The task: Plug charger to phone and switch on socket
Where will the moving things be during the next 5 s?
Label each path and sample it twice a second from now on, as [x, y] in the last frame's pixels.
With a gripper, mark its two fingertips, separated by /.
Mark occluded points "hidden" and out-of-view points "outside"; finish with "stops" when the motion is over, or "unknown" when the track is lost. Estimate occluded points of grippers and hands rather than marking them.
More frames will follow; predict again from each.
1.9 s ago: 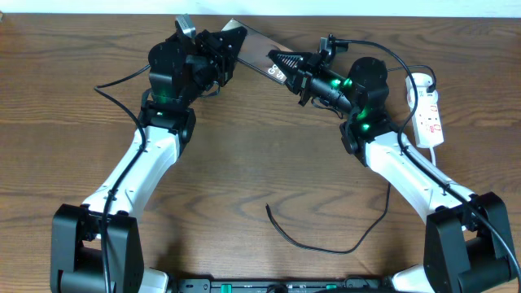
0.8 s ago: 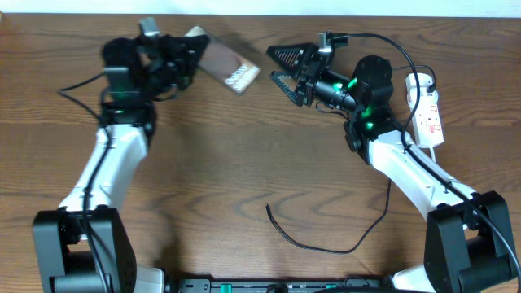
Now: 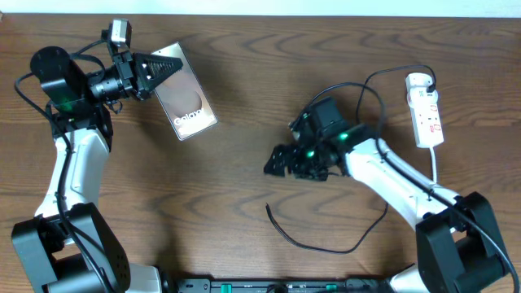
Galaxy smartphone: [182, 91] [165, 86] [148, 82] [138, 79] stops
robot's left gripper: [181, 63]/[181, 63] [139, 56]/[139, 55] [127, 57]/[126, 56] stops
robot's right gripper: [266, 169]/[294, 174] [266, 210]/[296, 205] [266, 222]/[294, 215] [271, 226]/[296, 220] [268, 223]/[292, 216] [268, 221]/[288, 214] [270, 220]/[283, 215] [269, 216]/[283, 211] [270, 212]/[283, 208] [277, 206]/[285, 204] [279, 206]/[284, 204]

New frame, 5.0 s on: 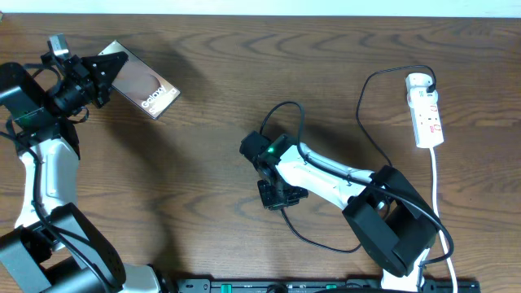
Galaxy smartphone: [138, 79] [138, 79] [138, 80] [139, 80] [140, 83] [147, 89] [177, 92] [177, 91] [180, 90] stops
black charging cable: [361, 168] [362, 167] [363, 167] [354, 161] [345, 156] [339, 150] [331, 142] [328, 144] stops
robot's left gripper: [126, 56]/[126, 55] [126, 56]/[126, 55] [126, 56]/[126, 55] [126, 56]/[126, 56] [128, 58]/[128, 57] [141, 63]/[141, 62] [175, 65]/[175, 65] [174, 63]/[174, 63] [175, 63]/[175, 63] [180, 64]/[180, 63] [180, 64]/[180, 63]
robot's right gripper: [279, 206]/[284, 204] [280, 205]/[284, 204] [284, 203]/[284, 203] [261, 186]/[261, 186] [246, 182]/[246, 182] [232, 164]/[232, 164] [221, 147]/[221, 147] [217, 152]/[217, 152] [215, 151]/[215, 151] [214, 149]/[214, 149] [212, 144]/[212, 144]

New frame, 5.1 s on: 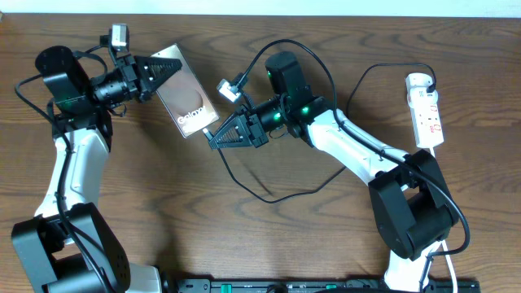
Galaxy smartphone: [184, 90] [185, 90] [184, 90] [184, 89] [183, 89] [182, 88] [181, 85] [182, 80] [182, 76] stops
robot's left gripper: [181, 64]/[181, 63] [182, 64]/[182, 64] [182, 64]/[182, 63] [181, 62]/[181, 62] [181, 62]/[181, 61] [181, 62]/[181, 61] [178, 56]/[178, 56] [178, 51]/[178, 50] [180, 49]/[180, 49] [178, 51]/[178, 50] [175, 49]/[175, 49]
robot's right gripper: [211, 144]/[211, 144] [211, 144]/[211, 144] [211, 144]/[211, 144] [210, 141]/[210, 141] [210, 141]/[210, 141] [209, 138]/[209, 138] [208, 135]/[208, 135] [207, 131]/[207, 131] [213, 126]/[213, 126] stops

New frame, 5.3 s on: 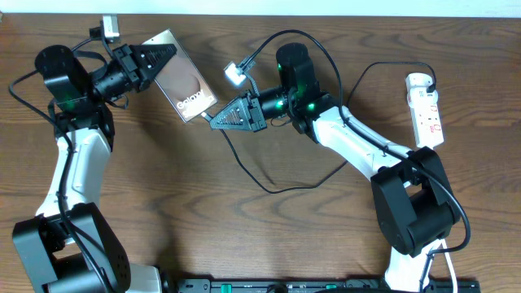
Galaxy smartphone: [178, 76] [177, 71] [176, 68] [176, 66] [169, 64] [155, 66] [154, 69] [155, 70] stops
black charging cable: [325, 133] [325, 132] [325, 131] [324, 130] [326, 130] [346, 140] [363, 149] [365, 152] [368, 153] [363, 153] [345, 150]
robot's left gripper: [175, 48]/[176, 47] [175, 43]/[175, 42] [172, 40]/[172, 40] [176, 35]/[176, 35] [162, 35]/[162, 34] [147, 39]/[147, 38] [149, 40]/[149, 40] stops
robot's right gripper: [212, 123]/[212, 123] [212, 118]/[212, 118] [211, 114]/[211, 114] [209, 104]/[209, 104] [214, 104]/[214, 104] [260, 140]/[260, 140] [293, 161]/[293, 161] [299, 167]/[300, 167] [304, 166]/[308, 166] [307, 166]/[307, 166] [233, 163]/[233, 163]

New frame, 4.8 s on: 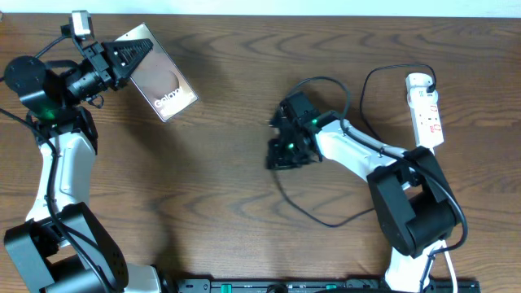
Galaxy smartphone: [156, 72] [156, 73] [166, 70] [174, 64] [176, 62] [177, 62] [183, 65] [184, 66] [185, 68] stops
black charging cable: [354, 152] [332, 147] [325, 139] [323, 135] stops
robot's left gripper: [151, 43]/[151, 43] [151, 44]/[151, 44] [154, 42]/[154, 42] [172, 35]/[172, 35] [171, 33]/[171, 33] [171, 34]/[171, 33] [179, 36]/[179, 35] [181, 38]/[181, 38] [182, 39]/[182, 39] [184, 39]/[184, 39] [186, 42]/[186, 42]
robot's right gripper: [265, 166]/[265, 166] [221, 161]/[221, 161] [211, 139]/[211, 139] [210, 125]/[210, 125] [212, 121]/[212, 121] [216, 118]/[216, 118] [216, 118]/[216, 118] [216, 119]/[216, 119] [217, 120]/[217, 120] [217, 121]/[217, 121] [218, 124]/[218, 124]

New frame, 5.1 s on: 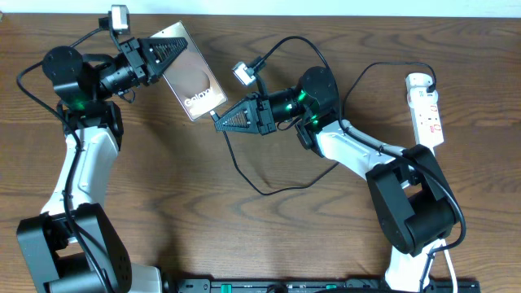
Galaxy smartphone: [188, 71] [193, 72] [194, 72] [194, 73] [194, 75] [195, 77] stops
robot's left gripper: [187, 43]/[187, 43] [194, 44]/[194, 44] [194, 44]/[194, 44] [194, 45]/[194, 45] [196, 48]/[196, 48] [196, 49]/[197, 49] stops

